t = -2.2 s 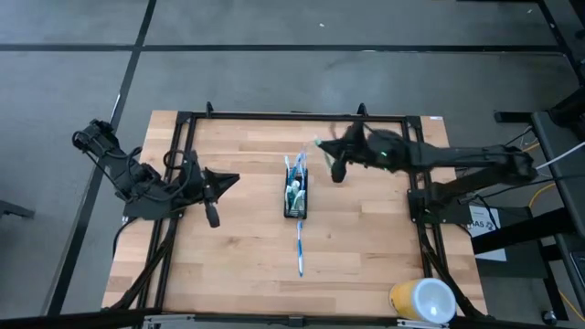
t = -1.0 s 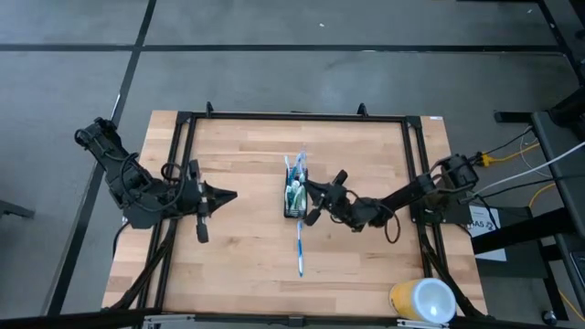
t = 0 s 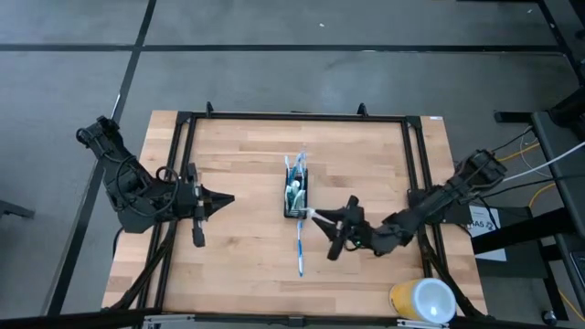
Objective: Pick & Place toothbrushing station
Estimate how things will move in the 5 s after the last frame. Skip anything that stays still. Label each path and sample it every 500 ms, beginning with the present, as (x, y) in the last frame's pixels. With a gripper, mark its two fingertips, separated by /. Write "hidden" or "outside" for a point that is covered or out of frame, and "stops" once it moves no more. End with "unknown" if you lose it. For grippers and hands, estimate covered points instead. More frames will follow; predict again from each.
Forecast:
green toothbrush: (304, 209) (303, 199) stops
blue and white toothbrush: (300, 249) (300, 249) (300, 249) (300, 249) (301, 249) (309, 254) (316, 258) (319, 261) (315, 261) stops
robot's left gripper: (235, 197)/(235, 199) (236, 198)/(236, 199) (236, 192)/(236, 194) (235, 192)/(235, 193) (232, 199)/(232, 201) (225, 199)/(225, 200) (223, 189)/(224, 190) (225, 186)/(227, 192) stops
robot's right gripper: (312, 217)/(315, 210) (304, 203)/(307, 198) (314, 250)/(317, 247) (303, 250)/(308, 248) (300, 259)/(305, 257) (310, 261)/(310, 260) (311, 274)/(311, 274) (318, 263)/(325, 258) (315, 268)/(323, 264) (322, 268)/(324, 267) (320, 259)/(320, 259)

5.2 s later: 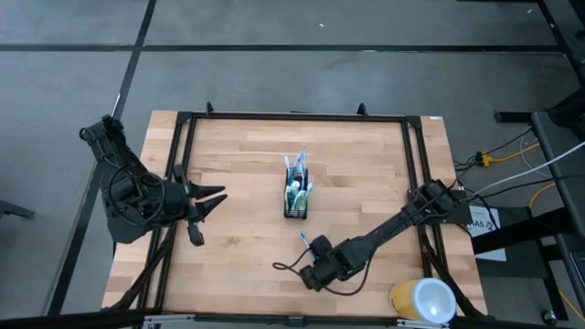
blue and white toothbrush: (314, 258) hidden hidden hidden hidden hidden hidden hidden hidden (343, 213) hidden
robot's left gripper: (225, 188)/(227, 195) (226, 189)/(228, 196) (226, 190)/(228, 196) (225, 189)/(227, 195) (225, 189)/(227, 195) (227, 192)/(228, 199) (227, 193)/(229, 199) (228, 194)/(230, 200) (231, 199)/(233, 205) (231, 195)/(234, 201) (236, 192)/(239, 198)
robot's right gripper: (319, 266)/(320, 265) (315, 264)/(321, 261) (315, 257)/(319, 254) (314, 249)/(316, 241) (307, 247)/(308, 240) (307, 253)/(307, 245) (314, 252)/(314, 244) (323, 248)/(321, 241) (339, 246)/(336, 239) (331, 236)/(329, 229) (325, 218)/(324, 211)

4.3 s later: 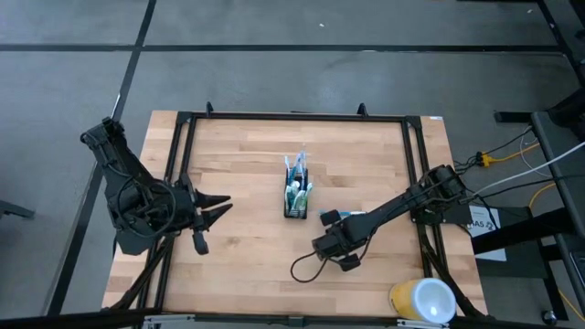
robot's left gripper: (231, 198)/(233, 204) (235, 191)/(238, 197) (236, 192)/(239, 198) (236, 191)/(238, 196) (237, 187)/(239, 193) (238, 194)/(240, 200) stops
robot's right gripper: (335, 245)/(333, 238) (320, 223)/(320, 216) (323, 217)/(322, 211) (322, 218)/(321, 211) (321, 199)/(324, 192) (329, 194)/(333, 186) (326, 201)/(330, 193) (336, 213)/(336, 203) (332, 208)/(331, 198) (328, 205)/(328, 195) (328, 204)/(328, 195)

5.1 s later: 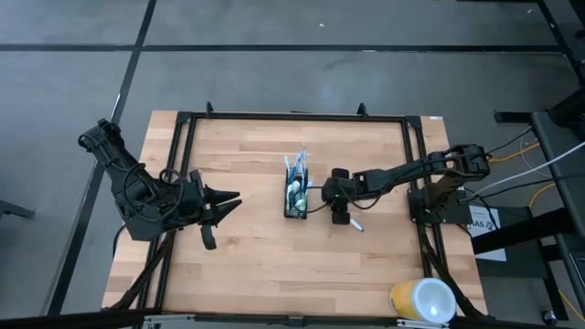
blue and white toothbrush: (345, 215) (346, 216) (339, 220) (332, 224) (332, 226) (333, 229) (334, 229) (334, 229) (333, 231) (333, 234) (326, 239)
robot's right gripper: (328, 205)/(328, 195) (330, 213)/(330, 207) (330, 222)/(330, 221) (322, 216)/(322, 216) (319, 216)/(319, 216) (325, 210)/(325, 209) (330, 230)/(334, 221) (341, 242)/(345, 235) (341, 240)/(344, 235) (344, 242)/(344, 242) (339, 251)/(339, 250)

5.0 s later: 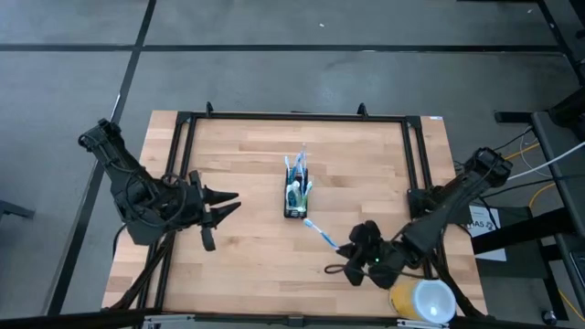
blue and white toothbrush: (326, 239) (306, 208) (304, 207) (300, 202) (292, 184) (279, 146) (284, 160) (291, 167) (294, 171) stops
robot's left gripper: (239, 195)/(241, 203) (263, 196)/(267, 210) (292, 190)/(294, 204) (308, 193)/(308, 198) (300, 177)/(300, 177) (277, 136)/(277, 137) (284, 145)/(284, 145) (293, 148)/(293, 149) (294, 155)/(295, 156) (295, 155)/(295, 155) (300, 153)/(304, 158)
robot's right gripper: (339, 251)/(339, 250) (317, 227)/(318, 226) (312, 223)/(312, 222) (311, 222)/(312, 221) (310, 216)/(311, 215) (310, 221)/(314, 214) (322, 221)/(326, 213) (349, 209)/(352, 204) (353, 206)/(356, 202) stops

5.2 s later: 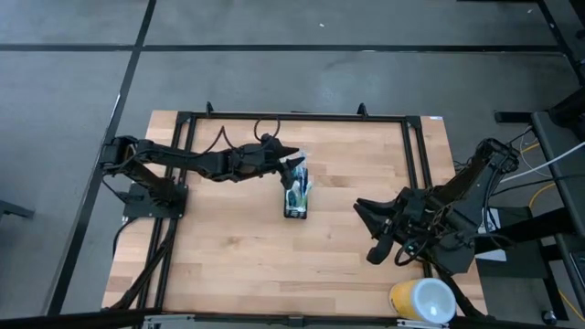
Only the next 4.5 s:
robot's left gripper: (300, 151)/(305, 158) (268, 127)/(271, 138) (249, 142)/(253, 152) (247, 161)/(250, 169) (245, 169)/(248, 173) (245, 169)/(248, 173) (245, 169)/(248, 173) (245, 169)/(248, 173) (239, 177)/(241, 185) (234, 174)/(234, 184)
robot's right gripper: (354, 206)/(357, 201) (378, 205)/(380, 200) (382, 203)/(383, 198) (369, 223)/(368, 218) (366, 234)/(364, 231) (362, 211)/(361, 207) (366, 197)/(366, 193) stops

